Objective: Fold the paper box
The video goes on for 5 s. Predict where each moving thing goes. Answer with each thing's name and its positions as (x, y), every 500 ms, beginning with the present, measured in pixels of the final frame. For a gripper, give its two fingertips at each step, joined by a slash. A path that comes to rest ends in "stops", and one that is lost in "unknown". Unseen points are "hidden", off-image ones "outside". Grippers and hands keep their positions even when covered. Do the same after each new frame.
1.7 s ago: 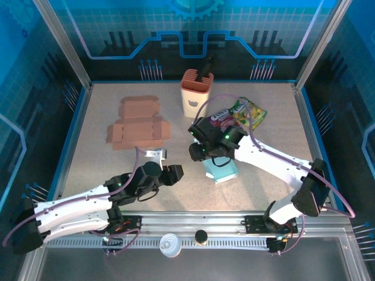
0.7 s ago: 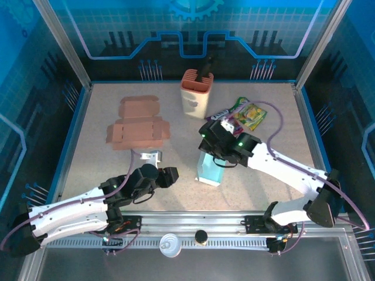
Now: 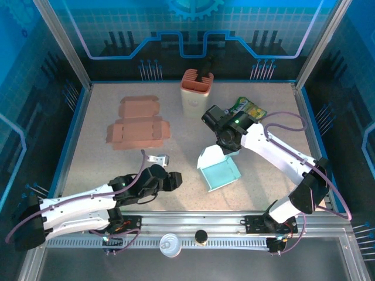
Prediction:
light blue paper box: (218, 166) (216, 164) (216, 163) (216, 163) (212, 161) (201, 154) (195, 153) (194, 153) (193, 152) (193, 150) (196, 148)
robot's left gripper: (172, 177)/(181, 177) (178, 172)/(189, 173) (189, 163)/(197, 166) (192, 161)/(196, 163) (193, 160)/(193, 160) (174, 150)/(174, 150) (172, 150)/(173, 151) (172, 151)/(172, 151) (172, 149)/(172, 149) (174, 140)/(174, 140) (179, 140)/(179, 140)
robot's right gripper: (227, 141)/(227, 142) (226, 126)/(231, 136) (240, 125)/(250, 127) (234, 134)/(242, 134) (233, 136)/(241, 136) (229, 142)/(238, 141) (216, 143)/(227, 139) (209, 137)/(215, 133) (210, 137)/(210, 136) (212, 135)/(212, 135) (213, 139)/(213, 139)

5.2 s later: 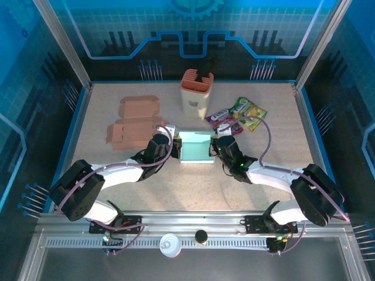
light blue paper box: (197, 147) (198, 147) (200, 149) (203, 154) (204, 157) stops
robot's left gripper: (180, 139)/(180, 140) (183, 140)/(183, 140) (185, 144)/(186, 144) (187, 149)/(187, 149) (187, 151)/(187, 151) (187, 154)/(187, 154) (187, 155)/(187, 155) (187, 156)/(187, 156) stops
robot's right gripper: (214, 137)/(214, 137) (215, 139)/(215, 139) (215, 142)/(217, 142) (210, 149)/(224, 148) (216, 158)/(228, 160) (210, 165)/(216, 173) (210, 155)/(213, 163) (209, 154)/(210, 158) (208, 155)/(210, 163) (208, 156)/(209, 163) (205, 157)/(205, 157)

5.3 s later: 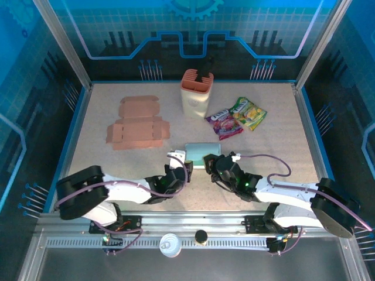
light blue paper box: (203, 156) (200, 156) (198, 163) (200, 165) (201, 164) (202, 164) (203, 165) (203, 166) (202, 165) (201, 164) (201, 159)
robot's left gripper: (182, 159)/(189, 160) (164, 163)/(174, 163) (160, 166)/(171, 165) (172, 169)/(183, 167) (180, 167)/(186, 166) (183, 164)/(187, 164) (184, 164)/(186, 164) (183, 164)/(185, 164) (182, 164)/(184, 163) (180, 163)/(183, 163) (187, 157)/(196, 163)
robot's right gripper: (205, 157)/(205, 157) (204, 162)/(204, 162) (203, 170)/(203, 170) (206, 174)/(206, 174) (208, 174)/(208, 174) (210, 172)/(212, 176) (224, 159)/(235, 167) (222, 159)/(234, 164) (212, 160)/(221, 164) (208, 157)/(214, 161) (208, 154)/(212, 158)

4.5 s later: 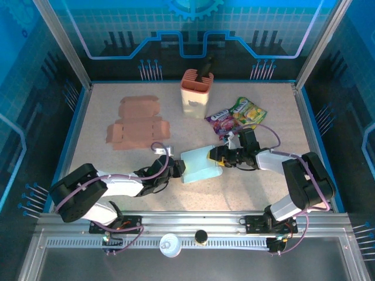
robot's left gripper: (179, 164)/(183, 163) (189, 158)/(198, 165) (194, 163)/(198, 179) (195, 160)/(198, 174) (195, 163)/(197, 172) (197, 164)/(200, 173) (195, 167)/(199, 175) (194, 169)/(198, 176) (194, 168)/(198, 176) (194, 168)/(198, 175) (192, 167)/(195, 174)
robot's right gripper: (208, 157)/(213, 160) (209, 154)/(212, 158) (213, 154)/(215, 160) (214, 157)/(216, 163) (215, 158)/(217, 165) (234, 147)/(236, 157) (227, 165)/(232, 173) (212, 166)/(219, 174) (209, 163)/(214, 170) (211, 163)/(215, 169) (226, 145)/(232, 145)

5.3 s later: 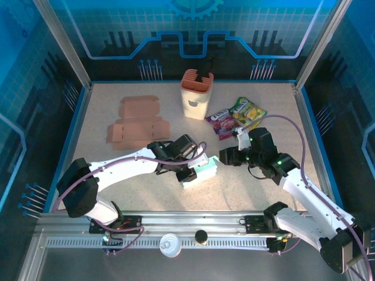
robot's left gripper: (190, 169)/(193, 176) (190, 170)/(192, 177) (190, 170)/(193, 177) (190, 170)/(192, 177) (190, 170)/(192, 177) (190, 170)/(193, 177) (189, 168)/(193, 176) (188, 161)/(194, 171) (179, 159)/(183, 162) (171, 175)/(175, 177) (174, 175)/(179, 177)
robot's right gripper: (219, 154)/(226, 152) (214, 162)/(222, 159) (215, 162)/(219, 160) (215, 160)/(216, 160) (215, 160)/(215, 160) (215, 160)/(215, 160) (215, 160)/(215, 160) (216, 162)/(216, 162) stops

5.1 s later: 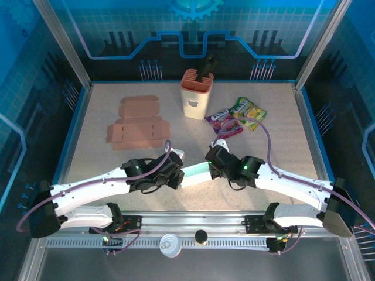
robot's left gripper: (177, 174)/(180, 175) (178, 172)/(178, 172) (178, 170)/(178, 170) (178, 169)/(178, 169) (179, 169)/(180, 169) (180, 169)/(180, 169) (181, 170)/(181, 170) (181, 170)/(182, 170) (182, 171)/(182, 171) (175, 168)/(182, 167) (178, 169)/(185, 167)
robot's right gripper: (216, 163)/(216, 163) (217, 163)/(217, 163) (217, 163)/(217, 163) (217, 164)/(217, 164) (218, 164)/(218, 164) (218, 165)/(218, 165) (215, 170)/(227, 171) (218, 163)/(223, 175) (216, 164)/(218, 174) stops

